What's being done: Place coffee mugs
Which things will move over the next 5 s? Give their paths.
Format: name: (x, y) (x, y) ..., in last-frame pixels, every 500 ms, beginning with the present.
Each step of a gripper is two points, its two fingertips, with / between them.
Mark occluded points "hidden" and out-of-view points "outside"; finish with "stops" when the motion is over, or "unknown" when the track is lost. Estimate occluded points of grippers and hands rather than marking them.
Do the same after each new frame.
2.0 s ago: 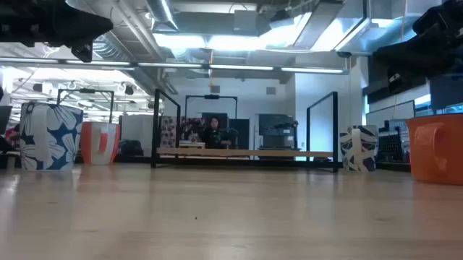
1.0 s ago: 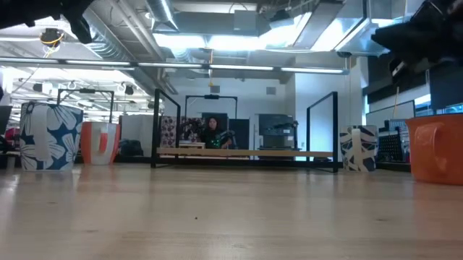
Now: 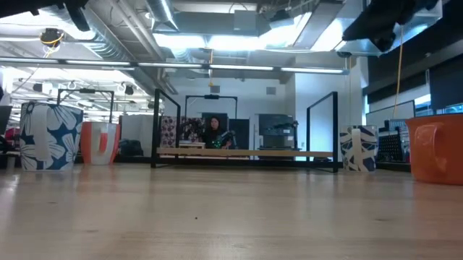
orange mug: (449, 149) (449, 149) (449, 149) (449, 149) (449, 149) (456, 149) (452, 149) (448, 149) (445, 149) (436, 149) (399, 127)
robot's right gripper: (344, 35)/(343, 37) (327, 11)/(327, 13) (343, 36)/(344, 38) (395, 57)/(402, 66) (425, 113)/(442, 117) (413, 138)/(430, 139) (427, 148)/(431, 147) (423, 147)/(424, 147) (407, 145)/(417, 145) (403, 144)/(404, 144) (385, 127)/(385, 127)

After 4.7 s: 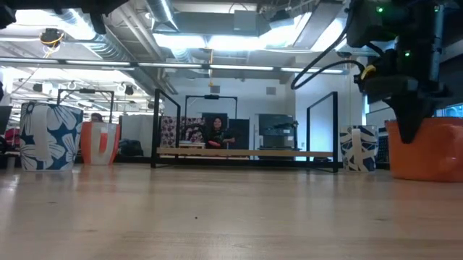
orange mug: (430, 149) (379, 112) (340, 94) (320, 105) (299, 117) (290, 128) (293, 133) stops
robot's left gripper: outside outside outside outside outside outside outside outside outside (164, 9)/outside outside
robot's right gripper: (404, 144)/(405, 144) (363, 102)/(363, 102) (309, 66)/(309, 66) (264, 76)/(264, 76) (271, 106)/(271, 106) (280, 125)/(281, 125) (279, 128)/(283, 127) (279, 104)/(287, 104) (271, 41)/(274, 46) (298, 9)/(298, 22) outside/(374, 10)

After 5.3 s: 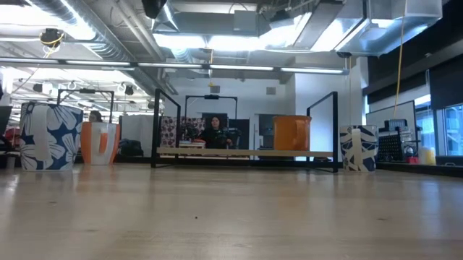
teal mug: hidden hidden hidden hidden hidden hidden (462, 105) (375, 114) (325, 139) (321, 144) (321, 144)
robot's left gripper: outside outside (163, 14)/outside (163, 27)/(160, 14) (167, 28)/(163, 16) (167, 27)/(163, 17) (167, 27)/(163, 17) (167, 27)/(163, 16) (171, 25)/(167, 14) (171, 25)/(167, 15) (166, 30)/(162, 20)
robot's right gripper: outside outside outside outside outside outside outside (347, 131)/(347, 131) (312, 153)/(313, 153) (305, 145)/(310, 148) (287, 81)/(294, 90)

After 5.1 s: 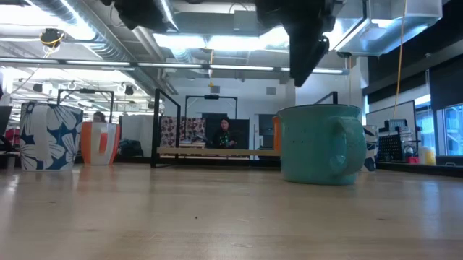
teal mug: (321, 144) (321, 144) (321, 144) (314, 132) (271, 80) (251, 86) (255, 117) (253, 123) (255, 129) stops
robot's left gripper: (164, 31)/(160, 22) (155, 41)/(152, 32) (156, 43)/(156, 32) (152, 20)/(150, 6) (144, 1)/outside (144, 5)/outside (147, 9)/outside (152, 18)/(152, 10) stops
robot's right gripper: (292, 81)/(298, 87) (307, 110)/(306, 113) (309, 135)/(306, 136) (309, 137)/(309, 137) (264, 71)/(264, 71) (256, 79)/(256, 79) (257, 110)/(258, 110) (258, 116)/(258, 116) (259, 123)/(259, 123) (261, 124)/(262, 125) (263, 125)/(265, 125)

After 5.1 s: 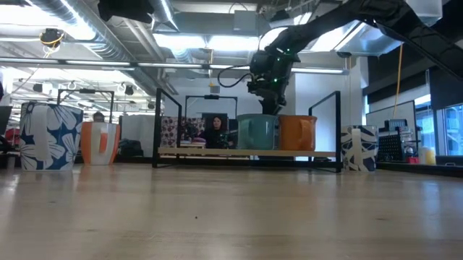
robot's left gripper: (153, 21)/(154, 13) (153, 21)/(155, 14) (152, 18)/(153, 9) (158, 22)/(159, 13) (165, 20)/(163, 5) (168, 4)/outside (107, 29)/(102, 17) (85, 58)/(77, 49) (86, 80)/(83, 76) (67, 106)/(64, 103) (66, 116)/(63, 114)
robot's right gripper: (263, 124)/(265, 124) (235, 86)/(236, 88) (225, 47)/(226, 52) (255, 36)/(257, 43) (282, 18)/(281, 28) outside/(320, 7) (320, 10)/(315, 19) (307, 39)/(309, 47) (327, 61)/(332, 78) (352, 82)/(351, 99) (353, 88)/(352, 104)

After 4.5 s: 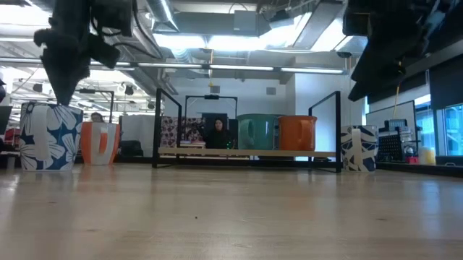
blue mug with white flowers: (51, 136) (54, 137) (57, 137) (65, 132) (78, 124) (129, 60) (172, 32) (204, 54) (212, 88) (213, 103) (218, 110)
robot's left gripper: (67, 106)/(64, 103) (66, 116)/(63, 114) (72, 115)/(70, 115) (72, 129)/(70, 128) (88, 116)/(87, 116) (139, 44)/(139, 43) (176, 26)/(176, 25) (206, 53)/(206, 52) (212, 86)/(212, 86) (214, 97)/(214, 97) (217, 102)/(217, 102)
robot's right gripper: (352, 82)/(351, 99) (353, 88)/(352, 104) (353, 88)/(352, 104) (352, 88)/(351, 103) (352, 88)/(351, 103) (350, 88)/(349, 103) (350, 88)/(349, 102) (350, 93)/(350, 105) (349, 99)/(353, 110) stops

